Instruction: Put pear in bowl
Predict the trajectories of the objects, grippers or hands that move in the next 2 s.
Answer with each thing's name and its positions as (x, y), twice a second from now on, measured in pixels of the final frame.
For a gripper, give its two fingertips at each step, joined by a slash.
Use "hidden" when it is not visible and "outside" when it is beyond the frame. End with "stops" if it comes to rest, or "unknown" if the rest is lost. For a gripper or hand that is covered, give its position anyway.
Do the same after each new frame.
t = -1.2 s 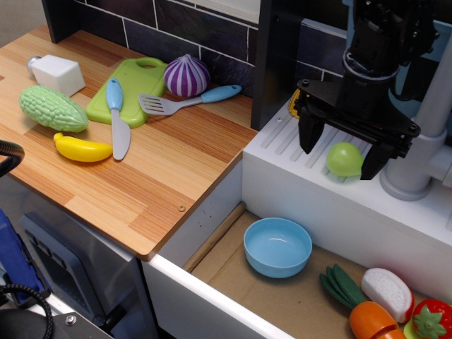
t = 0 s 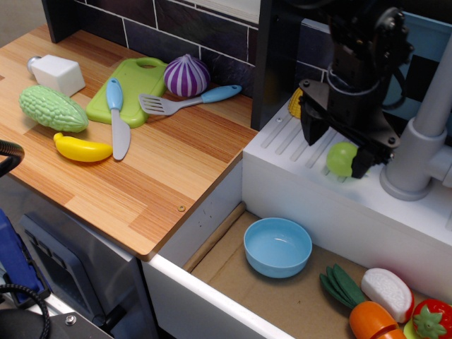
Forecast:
light green toy pear: (345, 160) (345, 160) (344, 161) (323, 165) (288, 169)
black robot gripper: (311, 145)/(357, 177) (314, 153)/(357, 184) (323, 162)/(361, 187) (303, 166)/(336, 190) (268, 169)/(299, 197)

